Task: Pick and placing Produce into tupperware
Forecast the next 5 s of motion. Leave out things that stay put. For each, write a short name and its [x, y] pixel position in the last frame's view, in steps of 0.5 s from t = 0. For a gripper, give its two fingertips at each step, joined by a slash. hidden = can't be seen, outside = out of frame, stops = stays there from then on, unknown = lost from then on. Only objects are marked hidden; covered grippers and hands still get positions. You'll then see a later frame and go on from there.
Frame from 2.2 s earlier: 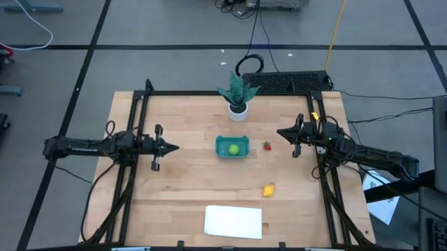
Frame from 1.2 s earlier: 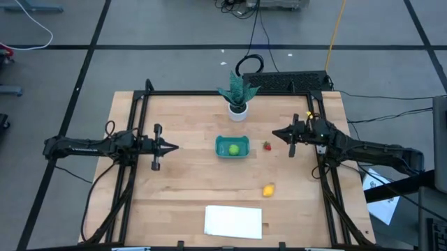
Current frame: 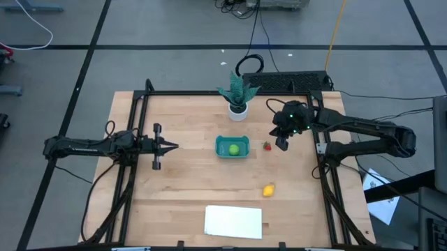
robot's right gripper: [270, 132]/[270, 132] [268, 138]/[268, 138] [267, 141]/[270, 133] [270, 147]/[272, 135] [268, 148]/[271, 138] [266, 147]/[271, 138] [264, 148]/[269, 139] [262, 150]/[268, 141] [263, 149]/[267, 141] stops

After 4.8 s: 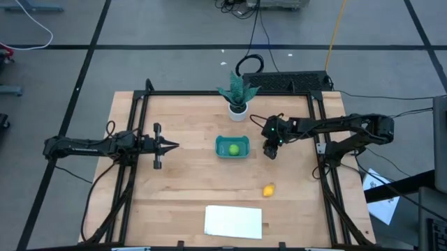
red strawberry: [267, 146] [266, 146] [265, 142] [263, 139] [258, 136] [250, 133] [235, 131] [227, 132] [225, 136] [227, 133] [230, 128]
robot's right gripper: [262, 146]/[264, 141] [261, 147]/[263, 143] [262, 143]/[263, 138] [260, 141]/[261, 136] [260, 139]/[260, 134] [249, 135]/[249, 129] [233, 133]/[232, 127] [226, 134]/[224, 130] [222, 139]/[221, 134] [223, 139]/[221, 134] [226, 130]/[225, 124]

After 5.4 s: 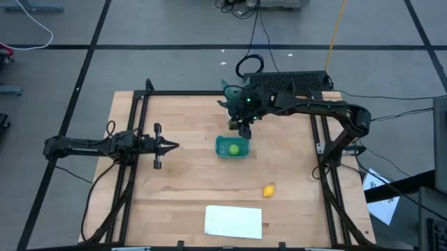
red strawberry: [232, 125] [236, 130] [236, 140] [231, 142] [226, 141] [225, 142] [225, 142] hidden hidden hidden hidden
robot's right gripper: [230, 126]/[230, 121] [235, 131]/[235, 125] [237, 148]/[234, 142] [231, 143]/[228, 137] [226, 144]/[222, 139] [225, 144]/[222, 140] [223, 146]/[220, 141] [224, 147]/[221, 142] [223, 149]/[220, 144] [225, 149]/[222, 144] [227, 151]/[224, 146]

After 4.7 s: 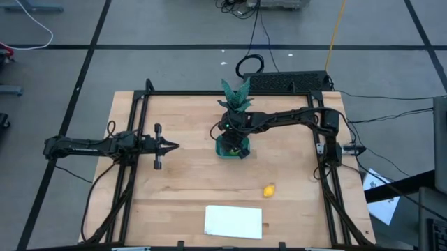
robot's right gripper: [225, 149]/[222, 144] [228, 151]/[224, 146] [225, 148]/[222, 143] [224, 149]/[221, 144] [223, 150]/[221, 145] [224, 151]/[221, 144] [223, 149]/[219, 142] [223, 144]/[221, 138] [222, 140]/[221, 140] stops

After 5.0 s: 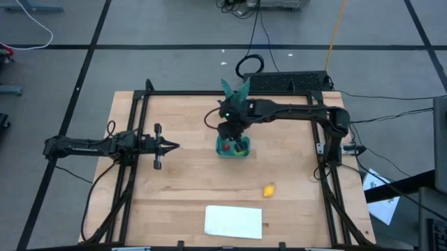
robot's left gripper: [180, 145]/[180, 146] [179, 145]/[179, 146] [179, 141]/[179, 142] [178, 137]/[179, 139] stops
robot's right gripper: [223, 138]/[223, 138] [231, 133]/[231, 133] [245, 129]/[245, 129] [264, 128]/[264, 128] [274, 129]/[274, 129] [278, 131]/[278, 131] [280, 140]/[280, 140] [281, 140]/[281, 140] [277, 140]/[277, 140] [266, 144]/[266, 144] [259, 148]/[259, 148]

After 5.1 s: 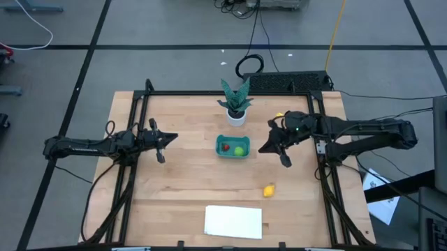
robot's right gripper: [260, 151]/[260, 150] [259, 163]/[257, 155] [259, 172]/[254, 159] [267, 184]/[260, 172] [270, 189]/[262, 178] [270, 194]/[261, 184] [272, 197]/[263, 186] [272, 197]/[262, 187] [270, 196]/[261, 185] [269, 195]/[263, 188] [267, 193]/[261, 186]

